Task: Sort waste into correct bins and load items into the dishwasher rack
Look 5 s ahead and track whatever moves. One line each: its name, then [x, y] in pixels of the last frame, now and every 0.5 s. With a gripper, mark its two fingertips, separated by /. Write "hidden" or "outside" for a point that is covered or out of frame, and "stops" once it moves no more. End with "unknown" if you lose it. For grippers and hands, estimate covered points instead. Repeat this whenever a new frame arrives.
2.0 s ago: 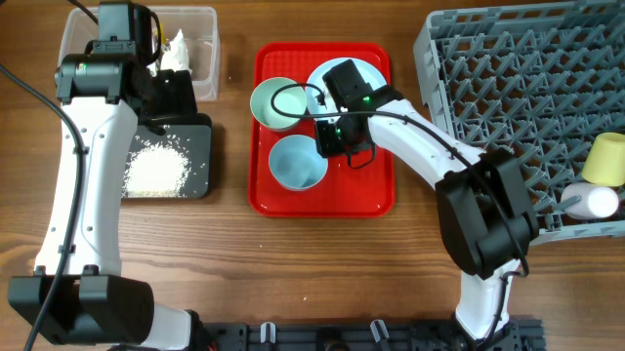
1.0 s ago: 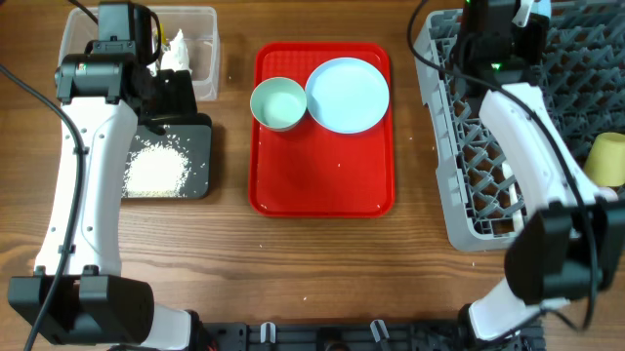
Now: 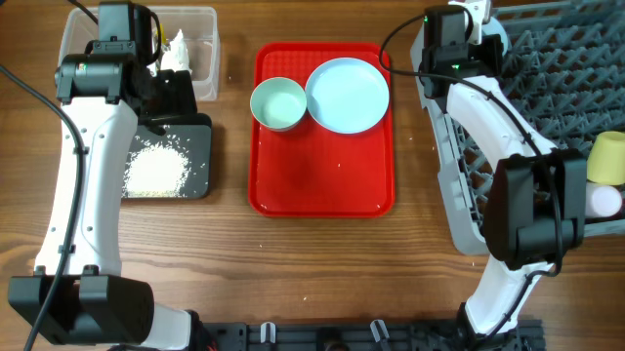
light blue bowl: [491, 41] [459, 86] hidden [457, 92] [457, 92] [457, 92] [457, 92] [457, 92] [457, 92] hidden [457, 92]
mint green bowl: [278, 103] [278, 103] [278, 103] [278, 103] [278, 103] [283, 114] [284, 116] [285, 116] [290, 114] hidden hidden
robot's right gripper: [500, 47]/[500, 47] [459, 88]/[502, 74] [423, 93]/[471, 82] [341, 88]/[363, 82] [291, 108]/[303, 106] [286, 104]/[309, 104] [302, 106]/[320, 104] [310, 109]/[314, 109] [340, 80]/[341, 80] [528, 127]/[529, 127] [605, 28]/[605, 28]

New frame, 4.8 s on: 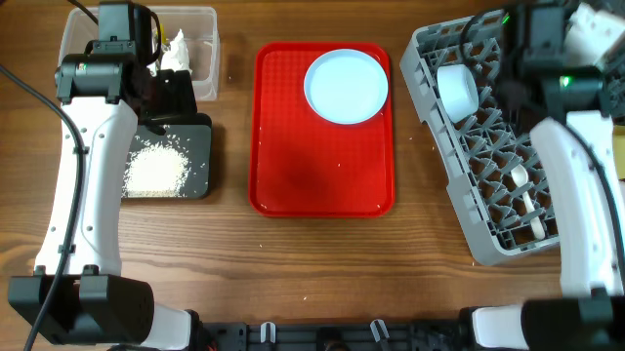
mint green bowl: hidden [563, 63] hidden hidden hidden [505, 93] stops
light blue plate: [346, 87] [346, 87] [346, 87] [346, 87] [346, 87] [345, 87] [343, 83] [372, 71] [508, 44] [579, 37] [557, 56]
robot's right gripper: [595, 73]/[595, 73] [575, 41]/[576, 41] [551, 65]/[551, 65] [490, 85]/[528, 65] [419, 52]/[477, 40] [359, 114]/[375, 118] [367, 116]/[367, 116] [410, 36]/[410, 36] outside outside [585, 23]/[606, 5]

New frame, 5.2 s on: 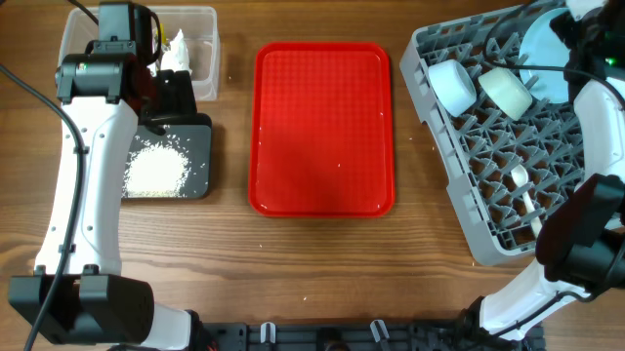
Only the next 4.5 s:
robot's left gripper: [125, 107]/[182, 100] [125, 107]/[182, 100] [125, 107]/[182, 100] [125, 107]/[182, 100] [125, 107]/[182, 100] [125, 107]/[182, 100] [145, 135]/[200, 131] [157, 187]/[208, 185] stops
robot's right gripper: [581, 7]/outside [483, 22]/outside [446, 78]/[502, 36] [419, 191]/[472, 163] [434, 183]/[485, 175] stops

